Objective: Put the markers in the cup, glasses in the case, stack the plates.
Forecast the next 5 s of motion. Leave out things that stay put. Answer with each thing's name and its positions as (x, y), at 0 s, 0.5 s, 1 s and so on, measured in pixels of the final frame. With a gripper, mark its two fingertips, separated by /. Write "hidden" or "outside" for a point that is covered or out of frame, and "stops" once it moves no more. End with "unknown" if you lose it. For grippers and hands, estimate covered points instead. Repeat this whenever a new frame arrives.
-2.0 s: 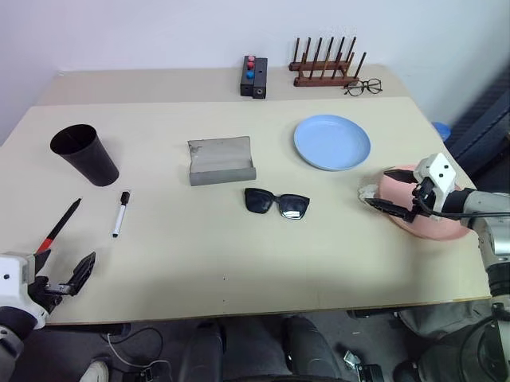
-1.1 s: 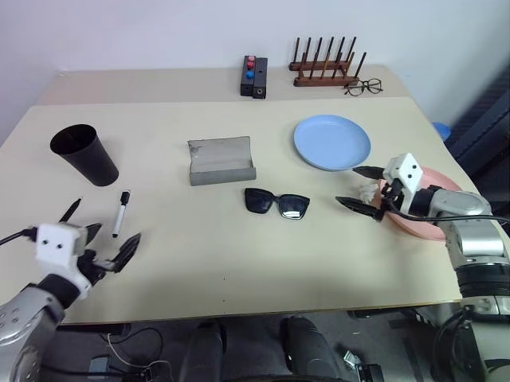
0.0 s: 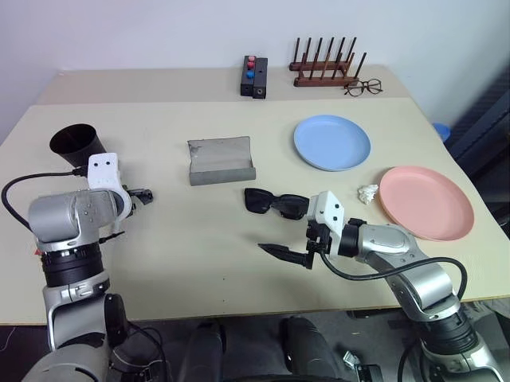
white marker with black cap: hidden (121, 202) (82, 146) (42, 89) (56, 106) hidden hidden hidden hidden hidden hidden
black marker with red cap: (58, 227) hidden hidden hidden (64, 223) (61, 224) (57, 227) (57, 227) (53, 228) (59, 236) (42, 107)
left gripper: (97, 196)/(145, 195) (114, 188)/(123, 189) (74, 131)/(82, 131) (33, 73)/(41, 72) (45, 92)/(53, 91) (31, 105)/(53, 101) (0, 118)/(45, 108) (12, 193)/(64, 194) (38, 210)/(88, 212) (58, 219)/(69, 218) (26, 86)/(35, 85)
right gripper: (257, 244)/(269, 204) (257, 244)/(269, 204) (232, 216)/(250, 179) (207, 188)/(230, 154) (210, 186)/(234, 154) (214, 187)/(238, 156) (219, 189)/(242, 158) (230, 191)/(252, 160) (229, 196)/(253, 166) (229, 205)/(249, 171) (225, 217)/(240, 177)

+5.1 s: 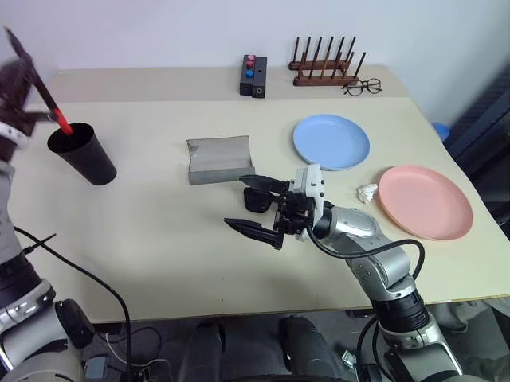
black marker with red cap: (38, 81) (33, 100) (53, 103) hidden (86, 150) stops
gray glasses case: (220, 161) (220, 161) (220, 161) (220, 161) (220, 161) (217, 161) (210, 165) (204, 186) (210, 210) stops
left gripper: (20, 59)/(29, 59) (18, 80)/(26, 78) (37, 87)/(51, 84) (50, 105)/(88, 101) (160, 142)/(184, 159) (200, 162)/(214, 181) (204, 177)/(212, 188) (193, 200)/(200, 210) (196, 225)/(201, 240) (195, 220)/(196, 246) (185, 208)/(187, 237)
right gripper: (224, 220)/(238, 178) (220, 205)/(238, 167) (219, 202)/(239, 166) (220, 202)/(240, 167) (222, 203)/(242, 168) (226, 204)/(247, 170) (229, 204)/(250, 171) (232, 206)/(253, 172) (237, 207)/(257, 172) (252, 208)/(269, 173) (271, 208)/(286, 175)

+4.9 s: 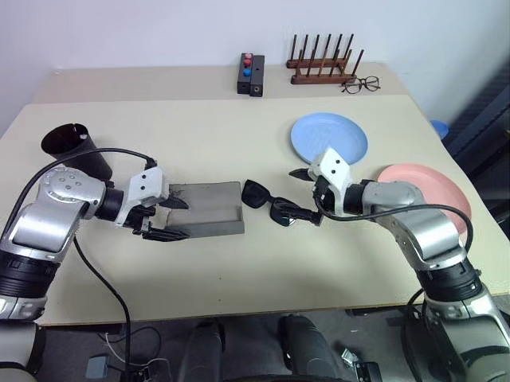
black sunglasses: (272, 203) (272, 203) (272, 203) (274, 201) (280, 197) (282, 195) (284, 194) (285, 194) (286, 195) (282, 192) (242, 194)
left gripper: (189, 207)/(190, 236) (175, 215)/(183, 244) (185, 223)/(195, 255) (179, 222)/(191, 252) (179, 225)/(191, 254) (180, 225)/(192, 255) (182, 223)/(194, 253) (183, 221)/(195, 251) (184, 220)/(197, 251) (167, 214)/(182, 242) (126, 202)/(147, 228)
right gripper: (273, 207)/(288, 173) (264, 212)/(282, 184) (271, 213)/(287, 187) (272, 209)/(285, 186) (274, 203)/(284, 186) (276, 198)/(282, 187) (278, 195)/(281, 188) (279, 195)/(281, 188) (280, 196)/(282, 189) (277, 193)/(279, 186) (240, 196)/(241, 189)

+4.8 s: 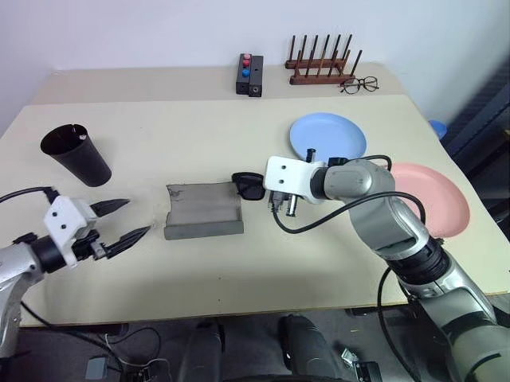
gray glasses case: (204, 211) (204, 211) (207, 212) (209, 212) (210, 213) (209, 214) (208, 217) (207, 225) (206, 236) (206, 240) (206, 241)
black sunglasses: (268, 186) (203, 205) (206, 209) (210, 209) (210, 208) (210, 209) (210, 212) (210, 222) (208, 234) (207, 238) hidden
left gripper: (131, 201)/(151, 226) (120, 205)/(141, 230) (120, 203)/(143, 229) (129, 206)/(150, 232) (126, 207)/(148, 231) (149, 185)/(163, 199) (190, 170)/(194, 174) (206, 193)/(209, 197) (203, 213)/(206, 218) (196, 215)/(198, 220) (193, 227)/(195, 232)
right gripper: (265, 189)/(267, 181) (201, 207)/(202, 200) (204, 212)/(205, 204) (211, 216)/(213, 200) (220, 213)/(223, 199) (228, 205)/(231, 198) (236, 200)/(236, 196) (243, 201)/(243, 197) stops

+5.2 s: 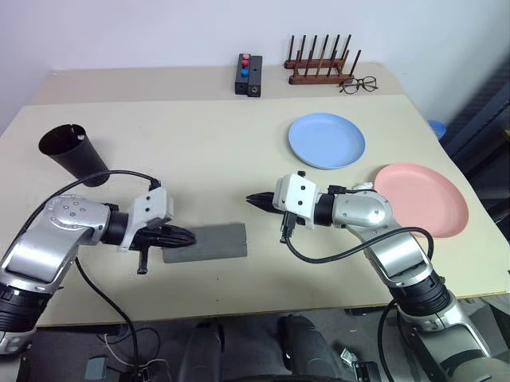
blue plate: (328, 141) (328, 141) (328, 141) (328, 141) (331, 133) (365, 142) (404, 178) (428, 202) stops
crumpled white tissue: (363, 192) (363, 192) hidden (363, 192) (363, 192) (367, 193) (367, 193) (367, 193) hidden (371, 189) (419, 166)
left gripper: (194, 236)/(196, 241) (199, 230)/(201, 235) (200, 199)/(202, 204) (214, 207)/(217, 212) (222, 204)/(225, 209) (231, 201)/(234, 205) stops
right gripper: (245, 199)/(245, 196) (246, 200)/(246, 197) (293, 169)/(303, 153) (314, 169)/(321, 155) (326, 163)/(330, 155) (358, 173)/(361, 163) (391, 202)/(396, 185) (378, 208)/(389, 184) (358, 206)/(367, 185) (366, 197)/(370, 189) (413, 174)/(417, 166)

